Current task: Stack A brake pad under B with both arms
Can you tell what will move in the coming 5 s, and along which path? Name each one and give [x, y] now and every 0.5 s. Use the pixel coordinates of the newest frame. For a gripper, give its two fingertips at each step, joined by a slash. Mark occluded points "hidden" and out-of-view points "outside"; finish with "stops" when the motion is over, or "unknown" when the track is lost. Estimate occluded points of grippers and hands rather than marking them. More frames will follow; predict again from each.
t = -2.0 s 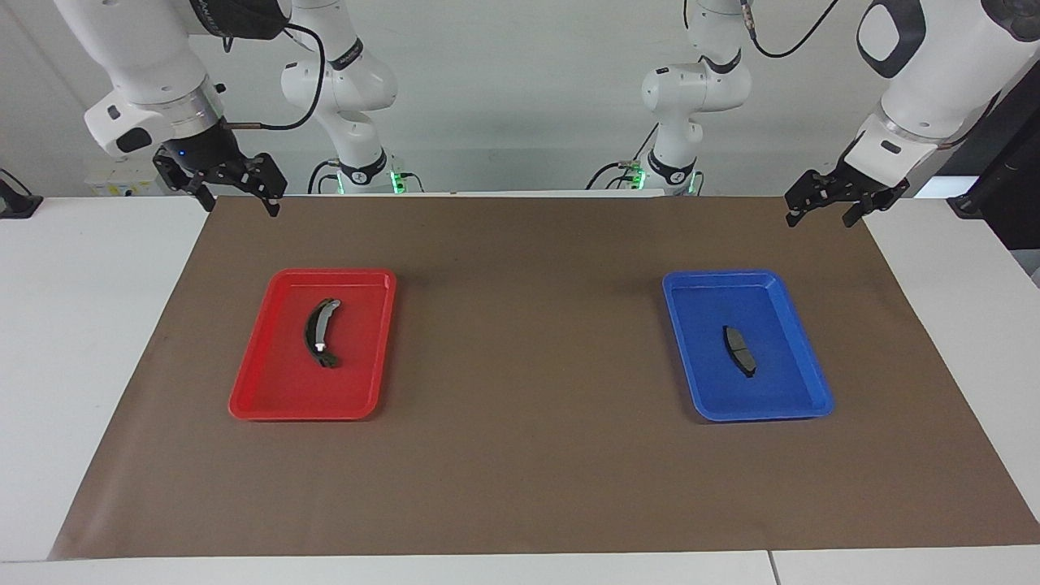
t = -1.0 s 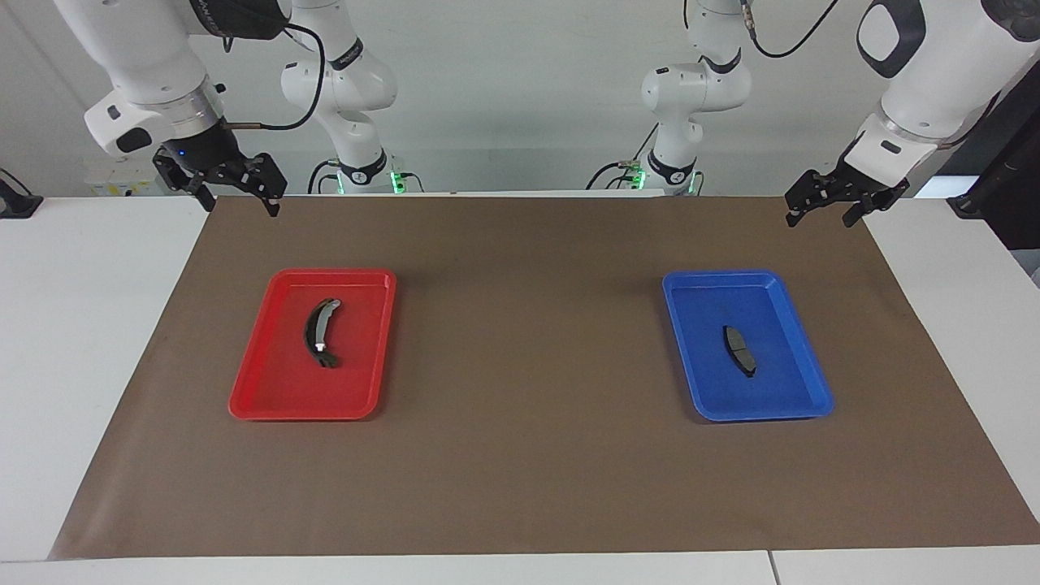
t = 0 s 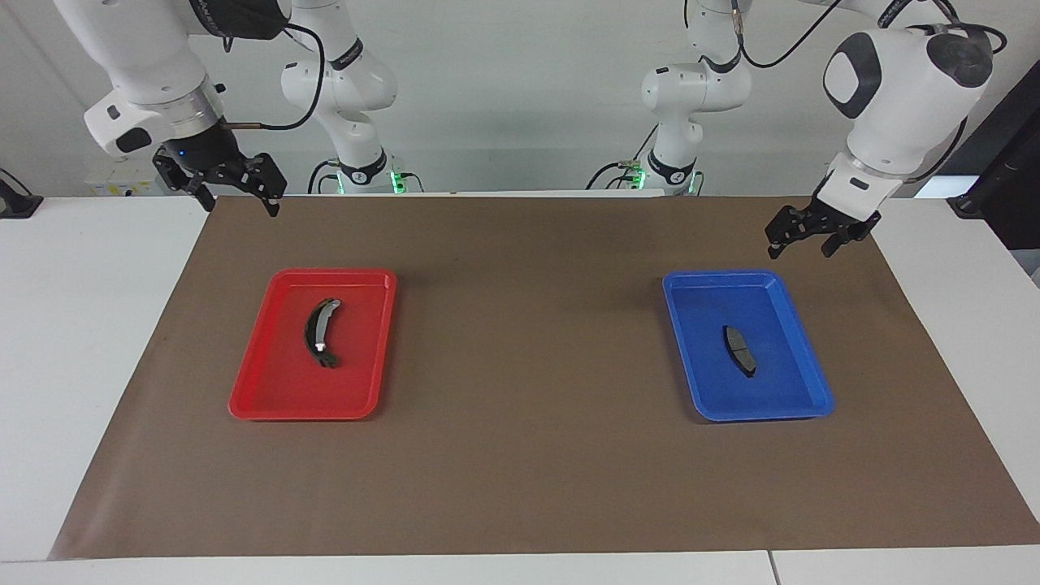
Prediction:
small dark brake pad: [739, 349] [739, 349] [739, 349] [736, 349] [726, 348] [659, 341] [578, 340] [549, 338] stops
robot's left gripper: [776, 255]/[825, 253] [742, 319]/[786, 316] [712, 340]/[752, 336] [719, 342]/[742, 339] [726, 337]/[743, 336] [642, 322]/[661, 323] [562, 321]/[579, 323] [539, 325]/[556, 327] [539, 318]/[581, 324] [657, 305]/[704, 306] [759, 295]/[807, 298]
robot's right gripper: [212, 207]/[272, 212] [212, 207]/[272, 212] [212, 207]/[272, 212] [212, 207]/[272, 213] [212, 207]/[272, 213] [217, 228]/[275, 233] [266, 295]/[315, 298] [288, 321]/[332, 323] [295, 329]/[337, 330] stops

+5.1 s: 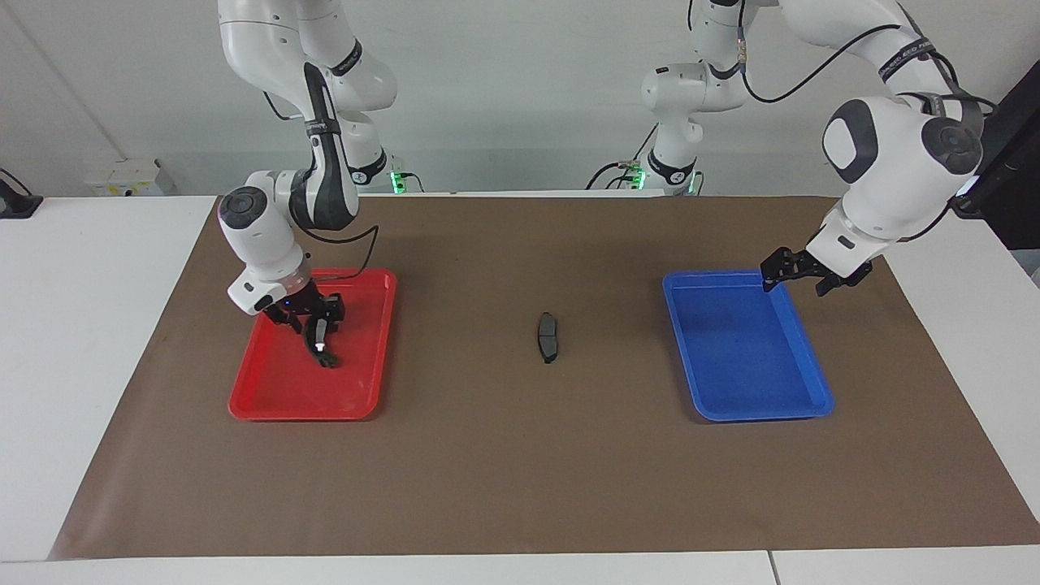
curved black and silver brake shoe: [322, 332] [320, 330] [347, 321] [445, 314] [516, 324] [533, 329] [538, 330] stops
robot's left gripper: [768, 287]/[818, 291] [792, 244]/[845, 247] [791, 234]/[844, 238] stops
robot's right gripper: [300, 331]/[334, 329] [309, 329]/[329, 328] [319, 317]/[341, 316] [425, 306]/[446, 305] [504, 321]/[525, 322] [519, 329]/[539, 330] [518, 327]/[538, 328] [520, 328]/[540, 329] [525, 327]/[545, 327] [525, 327]/[545, 327] [517, 325]/[551, 327]

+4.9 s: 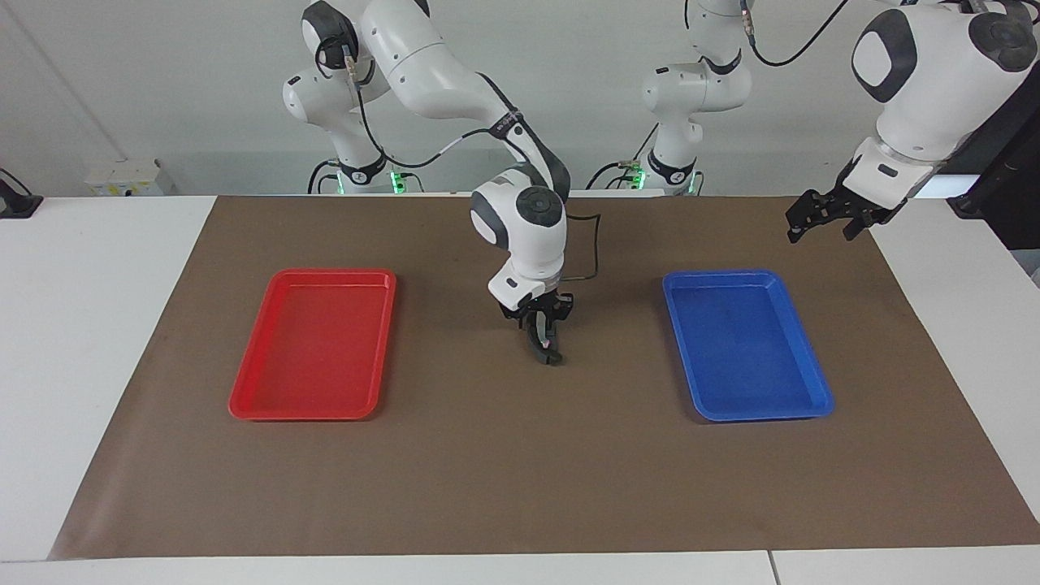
robot's right gripper: [522, 326]/[547, 327] [508, 319]/[552, 322] [373, 316]/[425, 325] [258, 268]/[315, 277] [230, 213]/[285, 222] [226, 212]/[282, 220] [227, 210]/[282, 218] [224, 209]/[280, 218] [212, 197]/[270, 207] stops

